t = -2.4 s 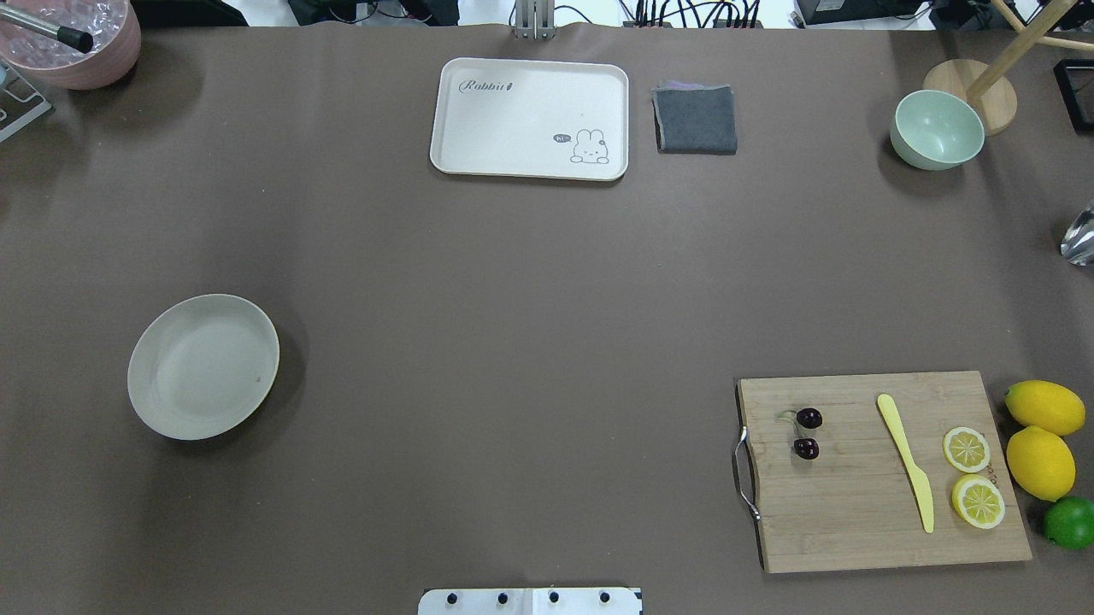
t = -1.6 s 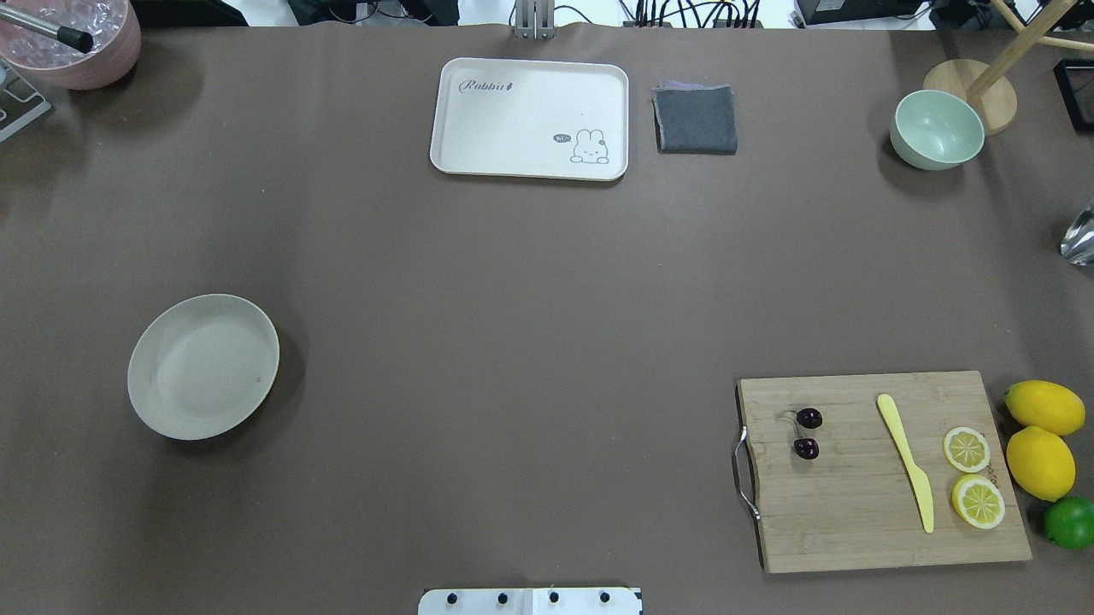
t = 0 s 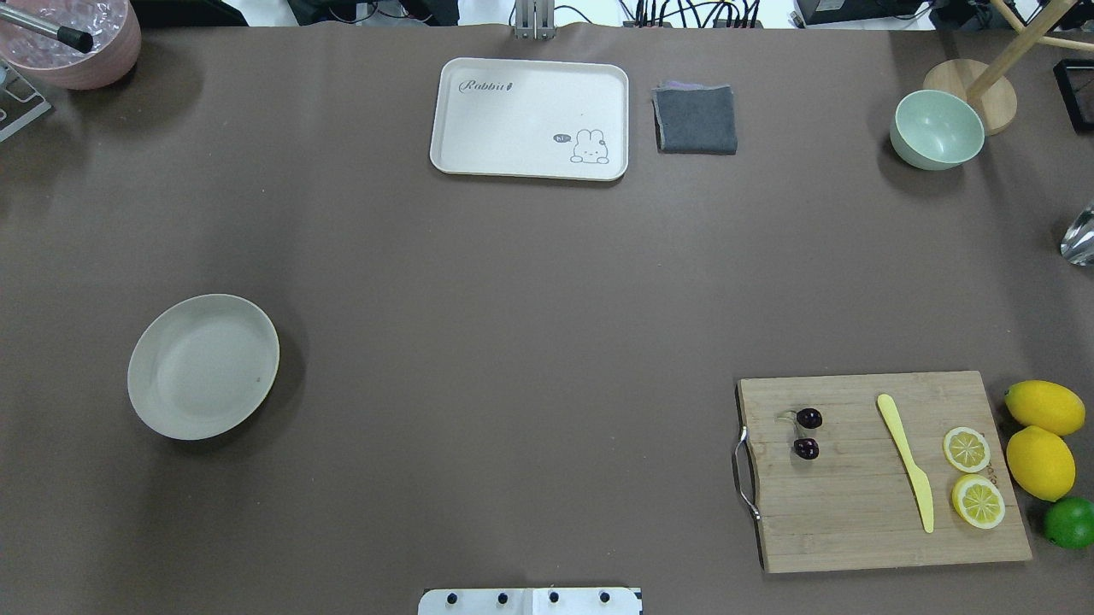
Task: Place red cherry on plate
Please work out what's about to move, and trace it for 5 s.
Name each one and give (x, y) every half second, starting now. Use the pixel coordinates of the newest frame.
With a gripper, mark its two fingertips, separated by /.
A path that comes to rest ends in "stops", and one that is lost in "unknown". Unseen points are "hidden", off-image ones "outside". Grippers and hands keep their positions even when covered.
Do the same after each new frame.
robot's left gripper: outside outside outside outside outside outside outside (52, 294)/(105, 299) (112, 339)/(160, 350) (137, 348)/(173, 357) (159, 358)/(161, 358)

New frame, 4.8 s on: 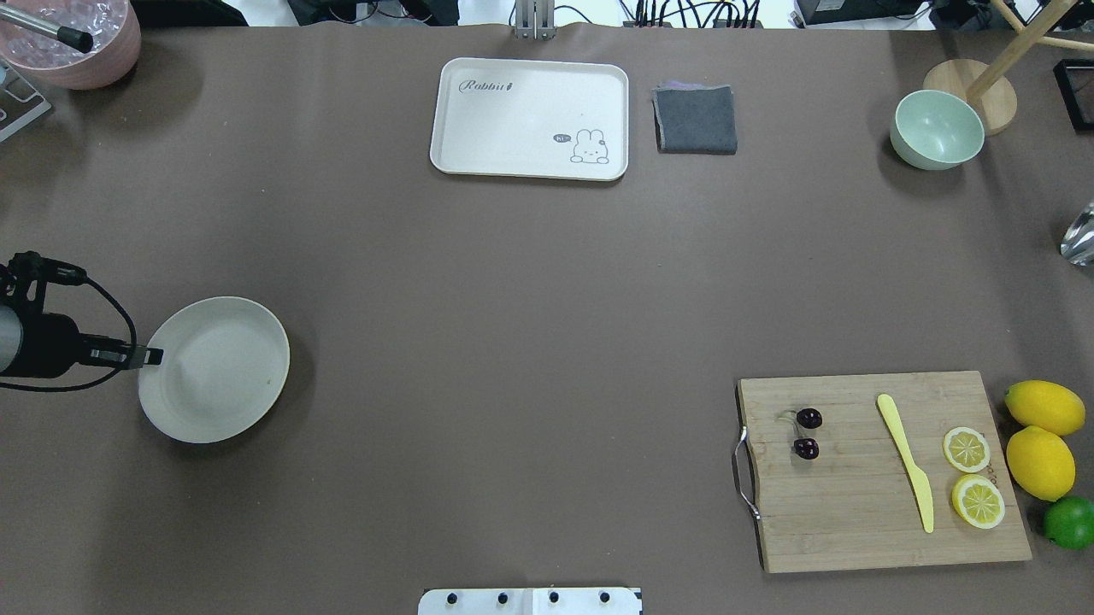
round cream plate: (214, 369) (211, 342) (280, 271) (419, 288) (522, 345) (527, 367) stops
robot's left gripper: (155, 355)/(166, 358) (154, 349)/(156, 350) (206, 257)/(208, 257) (384, 258)/(386, 258) (459, 348)/(461, 348) (459, 360)/(464, 360) (412, 304)/(466, 297) (376, 258)/(436, 248) (365, 246)/(425, 242) stops
robot's right gripper: outside outside outside outside outside outside (1008, 214)/(1078, 218) (858, 308)/(928, 316) (806, 379)/(873, 385) (788, 404)/(851, 407) (786, 418)/(841, 419)

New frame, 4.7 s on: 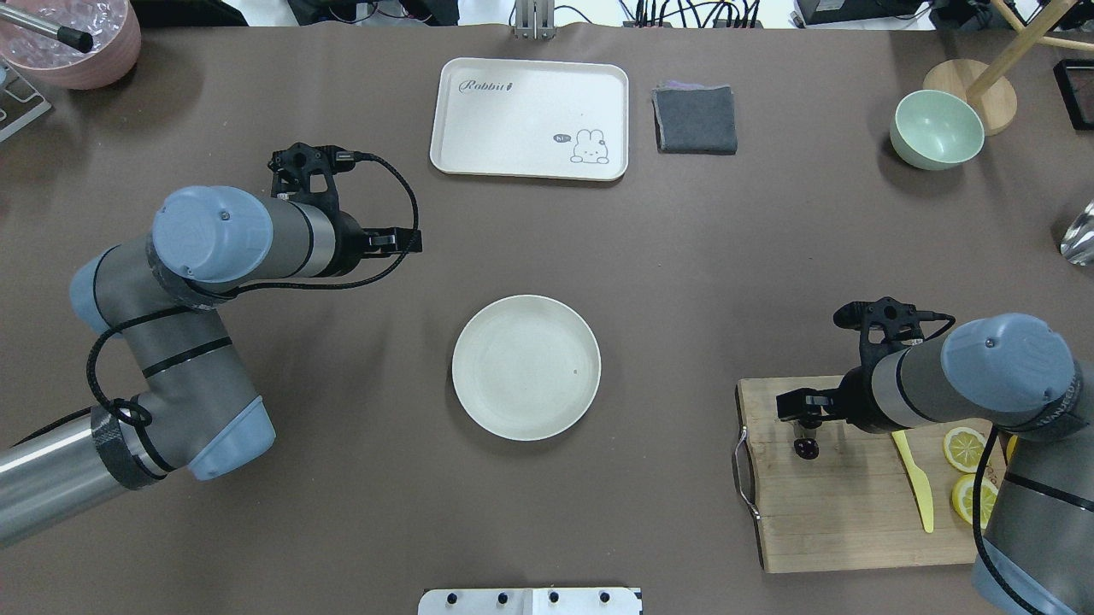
pair of dark red cherries: (807, 434) (809, 434) (810, 434) (804, 412) (757, 382) (642, 366) (559, 359) (544, 371) (528, 383) (516, 393) (516, 393)
robot's left gripper: (356, 249)/(416, 244) (357, 249)/(417, 245) (356, 251)/(416, 247) (356, 252)/(416, 247) (352, 251)/(412, 246) (340, 249)/(400, 244) (338, 249)/(398, 245) (336, 251)/(395, 247) (335, 251)/(394, 247) (332, 249)/(392, 249) (244, 215)/(304, 222)
robot's right gripper: (785, 413)/(847, 415) (790, 414)/(839, 416) (805, 412)/(824, 412) (807, 392)/(823, 393) (756, 356)/(771, 358) (625, 326)/(640, 329) (558, 342)/(573, 344) (537, 366)/(553, 367) (520, 365)/(545, 368) (523, 325)/(588, 336) (679, 287)/(749, 291)

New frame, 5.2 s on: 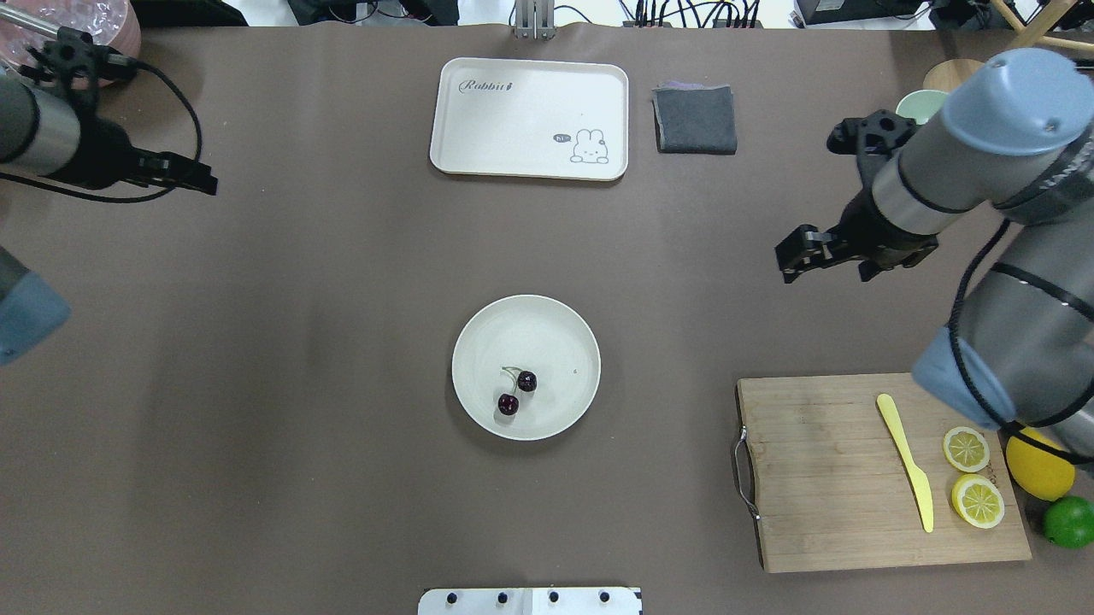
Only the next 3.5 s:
robot's left gripper: (153, 180)/(215, 188) outside outside outside stops
robot's right gripper: (786, 278)/(856, 276) (1036, 268)/outside outside outside outside stops

